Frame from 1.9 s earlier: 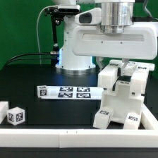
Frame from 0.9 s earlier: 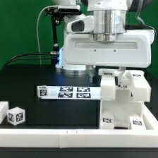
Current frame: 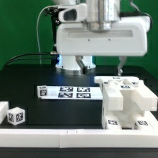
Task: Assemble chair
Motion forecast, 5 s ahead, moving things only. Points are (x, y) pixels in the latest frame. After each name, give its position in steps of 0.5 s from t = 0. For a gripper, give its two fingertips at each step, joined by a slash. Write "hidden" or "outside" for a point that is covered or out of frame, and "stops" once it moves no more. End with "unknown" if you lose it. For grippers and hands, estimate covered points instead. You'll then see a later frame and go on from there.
gripper: (89, 75)/(116, 76) (78, 67)/(106, 67) (52, 72)/(79, 71) (41, 77)/(68, 76) (32, 77)/(56, 77) (34, 85)/(55, 85) (33, 87)/(54, 87) (31, 87)/(51, 86) (34, 91)/(54, 90) (37, 91)/(53, 90) (39, 91)/(47, 90)

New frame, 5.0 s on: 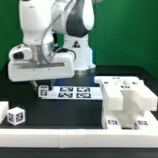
white cube nut with markers: (43, 91) (46, 95) (47, 98) (45, 98) (44, 97) (43, 97) (43, 98) (43, 98) (45, 98) (46, 98) (53, 98)
gripper: (39, 91)/(47, 90) (33, 97)/(42, 96) (39, 95)/(48, 94) (39, 95)/(49, 94) (40, 96)/(49, 96) (40, 95)/(49, 96) (41, 96)/(49, 97) (39, 97)/(49, 97) (41, 98)/(51, 96) (41, 98)/(50, 97) (46, 98)/(55, 96)

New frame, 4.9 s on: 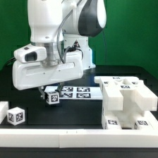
white cube nut with markers: (53, 98) (54, 98) (53, 98) (49, 98) (46, 99) (46, 99) (46, 99) (46, 99) (48, 98) stops
gripper: (46, 98)/(55, 96) (49, 100)/(54, 96) (46, 102)/(47, 97) (41, 101)/(40, 97) (41, 100)/(48, 91) (38, 99)/(53, 92) (34, 98)/(56, 96) (40, 96)/(62, 95) (39, 96)/(61, 93) (40, 95)/(62, 94) (37, 99)/(58, 98)

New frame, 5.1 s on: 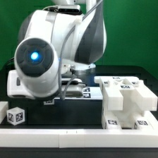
white cube nut with markers: (49, 98) (50, 96) (55, 86) (63, 75) (74, 64) (99, 59) (120, 64) (145, 69) (142, 70) (136, 74) (143, 74)
gripper: (37, 98)/(59, 98) (41, 99)/(54, 98) (49, 87)/(59, 86) (55, 79)/(66, 78) (67, 66)/(78, 65) (91, 60)/(103, 59) (92, 60)/(105, 60) (143, 71)/(155, 69) (135, 71)/(147, 69) (131, 75)/(143, 74) (136, 75)/(148, 74)

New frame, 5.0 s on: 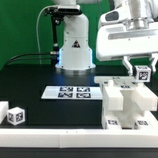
white cube nut with markers: (143, 74) (141, 76) (140, 77) (140, 78) (140, 78) (139, 78) stops
gripper: (136, 75)/(148, 74) (134, 78)/(146, 77) (131, 79)/(148, 78) (135, 77)/outside (123, 80)/(150, 76) (125, 78)/(153, 75) (129, 78)/(150, 76) (136, 77)/(148, 77) (142, 76)/(149, 78) (135, 76)/(153, 77) (128, 76)/(157, 75)

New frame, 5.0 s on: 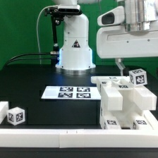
white chair assembly: (124, 103) (125, 103) (126, 103) (127, 102) (124, 104) (124, 104) (125, 104) (126, 102) (123, 101) (122, 101) (121, 102)
white cube nut with markers: (138, 78) (139, 78) (142, 78) (144, 78) (140, 79) (140, 79) (141, 78) (142, 78) (140, 78) (138, 78) (137, 78)
gripper: (128, 76)/(157, 75) (130, 76)/(155, 76) (137, 76)/(149, 76) (142, 75)/(150, 77) (133, 75)/(156, 77) (129, 77)/outside (134, 78)/(150, 79) (137, 78)/(147, 79) (140, 77)/(145, 79) (138, 75)/(155, 78) (132, 76)/(156, 78)

